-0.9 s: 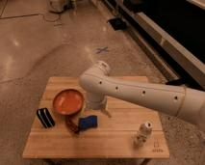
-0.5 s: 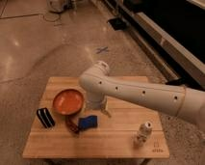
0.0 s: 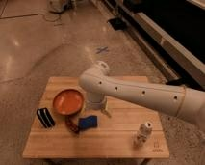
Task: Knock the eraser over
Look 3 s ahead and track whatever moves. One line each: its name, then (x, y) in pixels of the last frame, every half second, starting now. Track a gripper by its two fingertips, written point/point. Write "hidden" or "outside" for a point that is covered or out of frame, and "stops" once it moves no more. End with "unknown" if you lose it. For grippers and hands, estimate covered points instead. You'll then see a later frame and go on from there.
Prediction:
black eraser with white stripes: (46, 118) (46, 118) (46, 118) (46, 118) (46, 118) (47, 115) (49, 112)
robot's right gripper: (107, 116)/(82, 114) (107, 116)/(82, 114) (107, 116)/(82, 114) (98, 116)/(72, 117) (79, 117)/(53, 122) (68, 114)/(43, 119) (66, 105)/(42, 109)

